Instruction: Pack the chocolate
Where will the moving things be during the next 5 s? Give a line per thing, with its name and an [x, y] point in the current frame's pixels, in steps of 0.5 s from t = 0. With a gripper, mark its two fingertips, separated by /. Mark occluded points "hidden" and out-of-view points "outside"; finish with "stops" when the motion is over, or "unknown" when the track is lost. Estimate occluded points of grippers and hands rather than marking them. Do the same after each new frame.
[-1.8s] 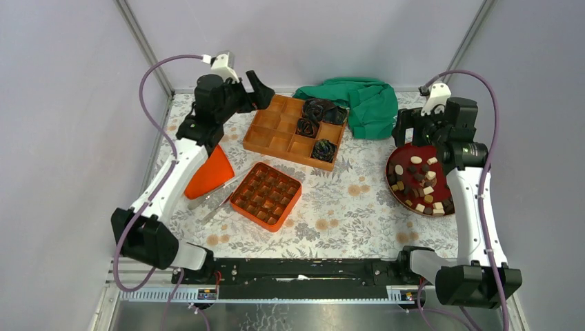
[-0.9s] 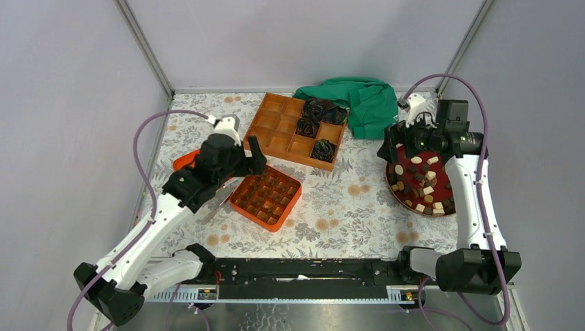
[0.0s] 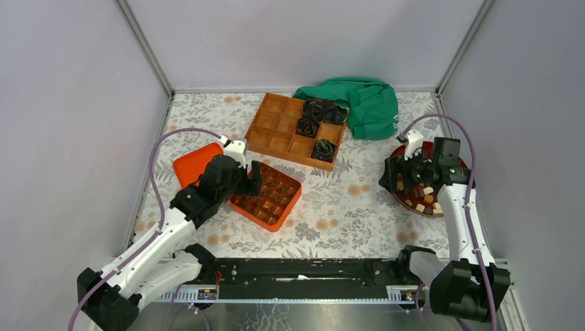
metal tongs with white handle: hidden [222, 194] [222, 194] [222, 194] [222, 194] [222, 194] [229, 188] [269, 182] [318, 194] [336, 207] [338, 209]
orange chocolate box with compartments: [266, 197] [266, 197] [266, 197] [266, 197] [266, 197] [266, 197] [277, 199] stops
robot's left gripper: [239, 174]/[261, 179] [225, 170]/[229, 169] [221, 174]/[226, 175] [223, 175]/[230, 176] [224, 176]/[232, 178] [227, 181]/[232, 181] [229, 180]/[229, 180] [257, 167]/[257, 167] [326, 185]/[326, 185] [353, 195]/[353, 195] [357, 199]/[357, 199]
robot's right gripper: [380, 182]/[399, 172] [369, 182]/[385, 169] [369, 182]/[384, 168] [369, 182]/[384, 168] [368, 182]/[384, 169] [368, 183]/[383, 169] [368, 183]/[383, 170] [368, 201]/[374, 175] [367, 200]/[367, 167] [363, 188]/[364, 158] [360, 184]/[360, 164]

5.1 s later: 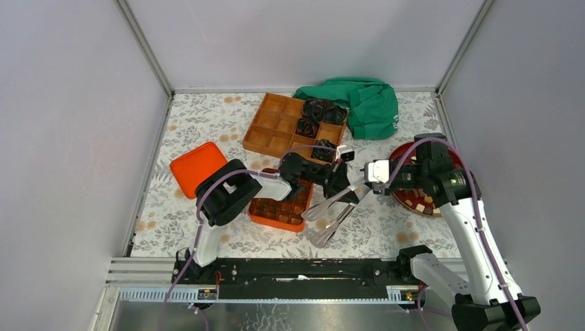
metal tongs with white handle: [338, 209] [342, 193] [348, 155] [347, 153] [346, 155] [348, 162] [345, 161] [335, 160] [337, 156] [342, 156] [344, 156]
robot's left gripper: [358, 197]/[358, 197] [342, 188]/[339, 176] [278, 171]/[281, 192] [321, 169]/[324, 180] [350, 158]/[353, 169] [362, 167]/[362, 167] [356, 174]/[356, 174] [348, 166]/[348, 166] [345, 157]/[345, 157] [352, 154]/[352, 154] [351, 150]/[351, 150]
robot's right gripper: [360, 181]/[360, 170] [361, 181]/[361, 181] [356, 179]/[356, 179] [351, 180]/[351, 180] [348, 183]/[348, 183] [348, 179]/[348, 174] [345, 166]/[345, 166] [352, 173]/[359, 158] [346, 193]/[350, 175] [342, 184]/[342, 170] [341, 179]/[341, 171]

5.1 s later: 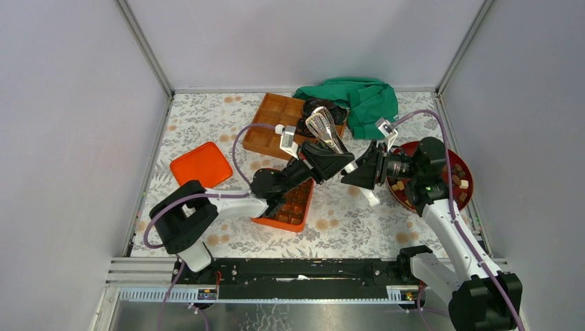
metal tongs with white handle: [344, 155] [343, 158] [353, 157] [363, 155] [358, 155] [354, 159] [351, 160] [350, 160] [349, 159] [361, 154] [381, 157]
robot's left gripper: [351, 150]/[351, 150] [344, 147]/[346, 152] [319, 161]/[321, 169] [298, 165]/[305, 174] [333, 155]/[336, 168] [348, 147]/[351, 159] [353, 146]/[353, 147] [350, 145]/[350, 146] [350, 145]/[350, 145] [323, 156]/[325, 163] [265, 135]/[277, 143]
robot's right gripper: [341, 179]/[341, 172] [342, 178]/[342, 173] [350, 175]/[351, 171] [360, 172]/[363, 168] [356, 173]/[357, 170] [353, 179]/[352, 175] [352, 181]/[351, 176] [350, 178]/[350, 174] [348, 174]/[348, 173] [355, 170]/[356, 167] [376, 169]/[381, 164]

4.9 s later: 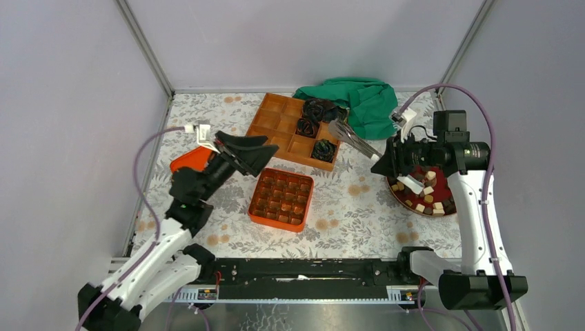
metal tongs with white handle: [376, 156] [410, 162] [437, 171] [455, 176] [451, 170] [448, 168] [445, 166] [445, 164] [444, 161] [431, 158] [372, 163]
oval white chocolate: hidden hidden hidden [416, 160] [414, 160] [414, 159] [414, 158] [414, 157] [412, 153] [395, 143] [330, 152]
robot's left gripper: [269, 137]/[278, 145] [252, 166]/[272, 176] [247, 172]/[268, 182] [248, 172]/[268, 182] [248, 172]/[269, 182] [248, 172]/[269, 182] [248, 172]/[269, 182] [248, 172]/[269, 182] [248, 172]/[269, 182] [248, 172]/[269, 182] [244, 171]/[265, 179]
robot's right gripper: [372, 168]/[377, 164] [417, 178]/[424, 176] [450, 192]/[458, 190] [455, 186]/[463, 184] [451, 181]/[459, 178] [452, 179]/[459, 175] [445, 176]/[453, 171] [445, 175]/[451, 171] [445, 171]/[451, 168] [431, 168]/[437, 164] [363, 172]/[366, 166]

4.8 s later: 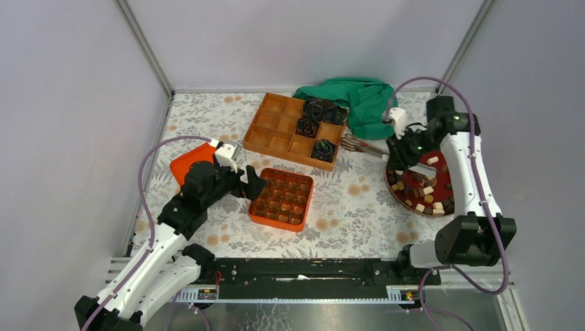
metal tongs with white handle: [388, 156] [340, 175] [341, 178] [341, 179] [342, 179] [343, 179] [357, 165] [392, 152] [408, 148] [413, 147] [413, 147]
oval white chocolate: [346, 143] [296, 172] [301, 176] [302, 177] [303, 179] [303, 186] [303, 186] hidden hidden hidden hidden
robot's left gripper: [245, 171]/[267, 180] [241, 170]/[263, 177] [240, 170]/[262, 176] [240, 170]/[263, 177] [240, 170]/[262, 176] [240, 170]/[262, 176] [242, 169]/[264, 176] [276, 176]/[293, 175] [349, 171]/[370, 170] [372, 180]/[384, 181] [374, 176]/[384, 176]
robot's right gripper: [388, 168]/[392, 162] [344, 185]/[345, 179] [343, 190]/[345, 183] [344, 190]/[346, 183] [344, 190]/[347, 183] [344, 191]/[347, 183] [349, 184]/[352, 178] [389, 158]/[394, 156] [401, 156]/[407, 155] [405, 156]/[411, 155] [405, 156]/[412, 155]

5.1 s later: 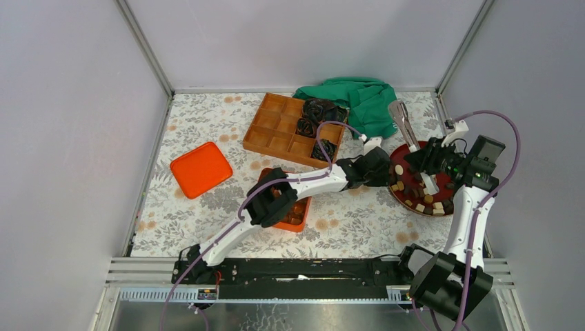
metal tongs with white handle: [413, 147] [413, 147] [413, 147] [412, 149] [416, 157] [420, 166] [424, 179] [426, 178] [425, 172] stops
round red plate of chocolates: [429, 178] [428, 179] [417, 188] [386, 195] [382, 195] stops
robot's left gripper: [375, 176]/[384, 175] [379, 176]/[385, 176] [369, 177]/[370, 177] [338, 186]/[339, 185] [319, 176]/[334, 177] [272, 144]/[294, 157] [253, 162]/[275, 176] stops
robot's right gripper: [405, 156]/[412, 155] [405, 156]/[412, 155] [405, 156]/[412, 155] [405, 158]/[411, 157] [402, 164]/[408, 162] [419, 177]/[424, 170] [436, 189]/[438, 181] [442, 187]/[443, 179] [438, 179]/[438, 171] stops

